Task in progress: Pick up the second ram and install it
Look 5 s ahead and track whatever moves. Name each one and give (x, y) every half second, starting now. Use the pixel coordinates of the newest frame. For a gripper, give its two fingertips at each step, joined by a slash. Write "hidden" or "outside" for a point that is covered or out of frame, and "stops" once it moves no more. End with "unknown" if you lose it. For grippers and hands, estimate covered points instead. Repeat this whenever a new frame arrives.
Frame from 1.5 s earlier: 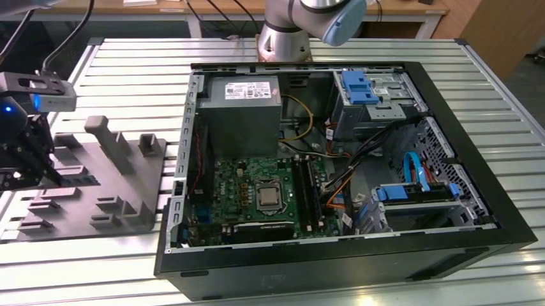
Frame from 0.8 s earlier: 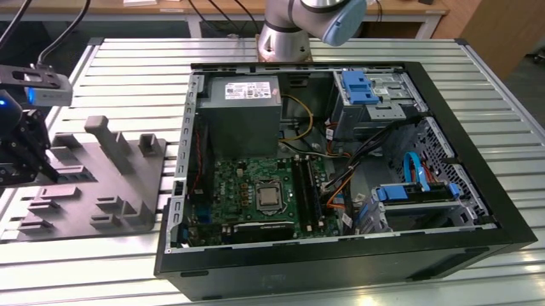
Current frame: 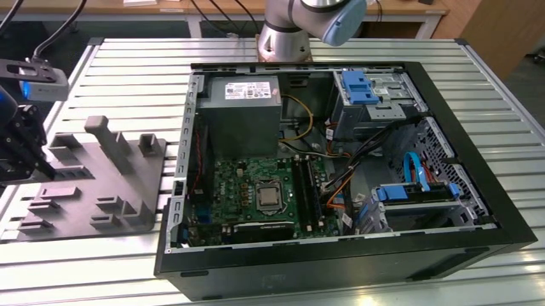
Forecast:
RAM stick: (45, 176) (44, 175) (42, 173) (41, 172) (38, 169) (36, 167) (34, 165) (32, 164) (30, 161) (28, 159) (26, 157)
gripper: (54, 184)/(53, 186) (52, 182)/(51, 184) (50, 181)/(49, 183) (48, 179)/(47, 181) (46, 177)/(45, 179) (44, 175)/(43, 177) (42, 173)/(41, 176) (40, 172)/(39, 174) (37, 170)/(36, 172) (35, 168)/(34, 170) (33, 166)/(32, 168)

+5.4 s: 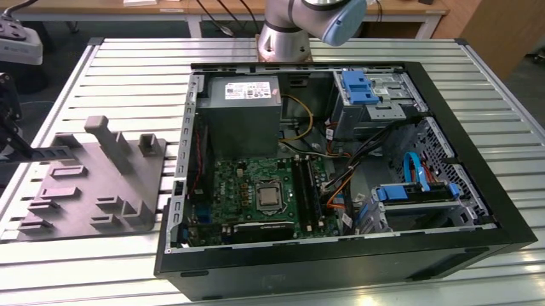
RAM stick: (24, 156) (22, 153) (20, 151) (17, 149) (15, 146) (13, 144) (10, 142) (8, 139) (5, 135) (4, 132) (4, 126)
gripper: (31, 164)/(30, 167) (29, 162)/(28, 165) (26, 160)/(25, 163) (24, 158)/(23, 161) (22, 156)/(20, 159) (19, 154)/(18, 157) (17, 152)/(16, 155) (15, 150)/(13, 153) (11, 147)/(10, 150) (7, 144)/(5, 146) (5, 140)/(4, 143)

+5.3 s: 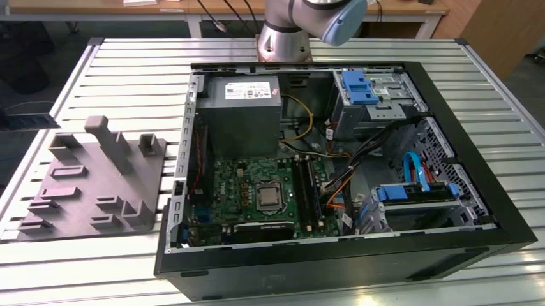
RAM stick: (4, 123) (6, 119) (8, 116) (14, 116) (23, 115) (37, 115) (46, 115) (55, 114) (64, 114) (73, 114) (82, 114)
gripper: (8, 134)/(7, 137) (12, 126)/(11, 128) (12, 126)/(11, 128) (15, 125)/(14, 128) (28, 125)/(27, 127) (41, 124)/(41, 127) (53, 124)/(52, 126) (63, 123)/(62, 126) (72, 123)/(71, 125) (80, 123)/(79, 125) (88, 122)/(87, 125)

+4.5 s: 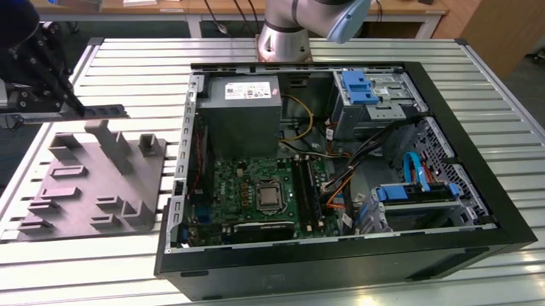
RAM stick: (73, 114) (82, 114) (90, 113) (97, 113) (105, 112) (113, 112) (121, 112) (129, 111) (137, 111) (143, 110) (153, 110)
gripper: (80, 123)/(79, 125) (88, 122)/(87, 125) (96, 122)/(95, 124) (104, 121)/(103, 124) (111, 121)/(111, 123) (119, 121)/(119, 123) (127, 120)/(127, 123) (135, 120)/(135, 122) (143, 120)/(143, 122) (151, 119)/(151, 121) (160, 119)/(160, 121)

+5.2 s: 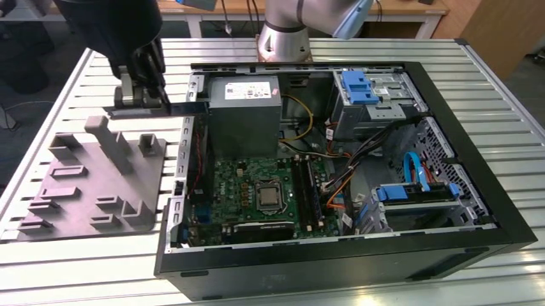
RAM stick: (157, 110) (168, 110) (182, 109) (193, 109) (203, 109) (212, 110) (221, 111) (230, 113) (238, 115) (246, 119) (253, 123)
gripper: (164, 118)/(164, 121) (175, 118)/(175, 120) (186, 117)/(186, 120) (197, 117)/(197, 119) (208, 117)/(208, 119) (220, 116)/(220, 118) (231, 116)/(231, 118) (237, 121)/(237, 123) (246, 122)/(246, 125) (254, 126)/(254, 128) (261, 130)/(261, 132)

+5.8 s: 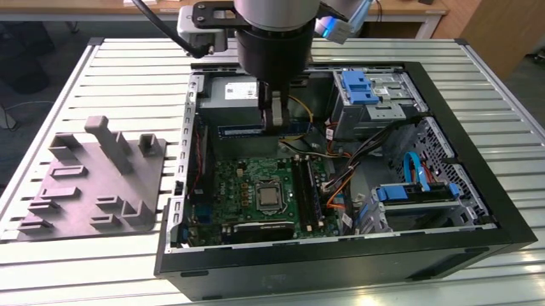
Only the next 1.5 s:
RAM stick: (265, 130) (268, 133) (271, 136) (273, 138)
gripper: (269, 136)/(269, 138) (272, 138)/(272, 141) (274, 141)/(275, 143) (277, 143)/(277, 145)

